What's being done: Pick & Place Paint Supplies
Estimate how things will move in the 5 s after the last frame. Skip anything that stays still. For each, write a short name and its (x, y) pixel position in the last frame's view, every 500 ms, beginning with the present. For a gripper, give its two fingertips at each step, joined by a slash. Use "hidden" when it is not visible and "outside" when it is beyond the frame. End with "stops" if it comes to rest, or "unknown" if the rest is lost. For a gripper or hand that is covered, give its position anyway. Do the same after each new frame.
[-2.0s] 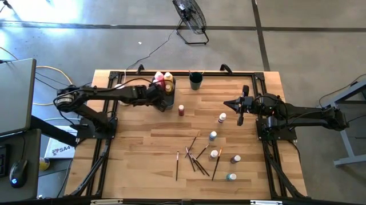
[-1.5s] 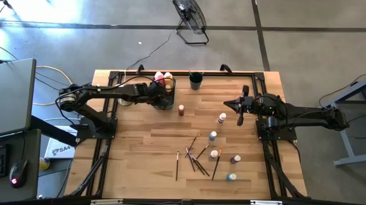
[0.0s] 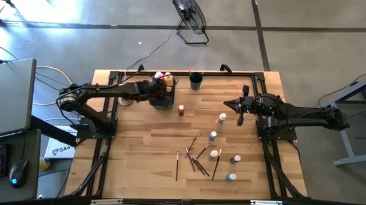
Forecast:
robot's left gripper: (161, 90)/(166, 95) (163, 90)/(168, 96) (167, 103)/(168, 104) (170, 99)/(171, 100) (168, 97)/(168, 97) (160, 95)/(160, 95) (156, 108)/(156, 108) (159, 105)/(159, 105) (163, 104)/(163, 104) (164, 101)/(164, 101) (164, 101)/(164, 101)

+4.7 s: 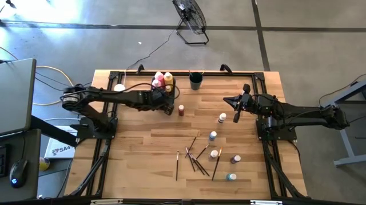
robot's left gripper: (165, 101)/(165, 101) (164, 101)/(164, 101) (164, 101)/(164, 101) (163, 100)/(163, 100) (159, 100)/(159, 100) (162, 101)/(162, 101) (161, 99)/(161, 99) (158, 99)/(158, 99) (157, 97)/(157, 97) (160, 99)/(160, 99) (163, 98)/(163, 98)

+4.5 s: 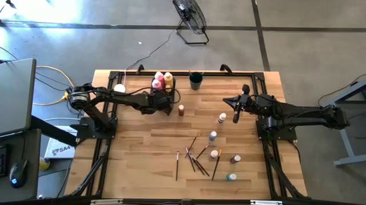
robot's left gripper: (160, 99)/(160, 99) (163, 98)/(163, 98) (169, 101)/(169, 101) (167, 94)/(167, 94) stops

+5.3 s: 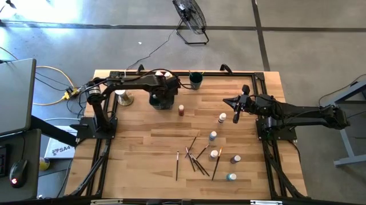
robot's left gripper: (165, 94)/(165, 94) (169, 87)/(169, 87) (164, 85)/(164, 85) (162, 108)/(162, 108) (168, 106)/(168, 106) (168, 106)/(168, 106) (169, 98)/(171, 105) (170, 98)/(172, 106) (172, 96)/(174, 104) (178, 100)/(178, 107) (181, 102)/(182, 109)

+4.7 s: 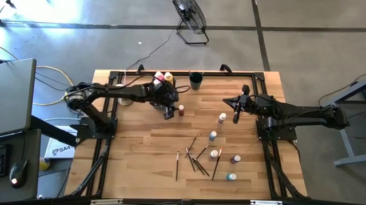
small red paint bottle with white cap: (181, 110) (181, 110) (181, 110) (181, 110) (181, 111) (181, 111) (181, 111) (182, 109) (173, 102) (161, 95) hidden
robot's left gripper: (178, 101)/(179, 109) (181, 102)/(182, 109) (182, 104)/(183, 111) (183, 105)/(184, 112) (183, 106)/(184, 111) (183, 106)/(184, 111) (183, 106)/(184, 110) (184, 105)/(184, 109) (183, 92)/(184, 97) (169, 83)/(171, 87) (167, 91)/(169, 95)

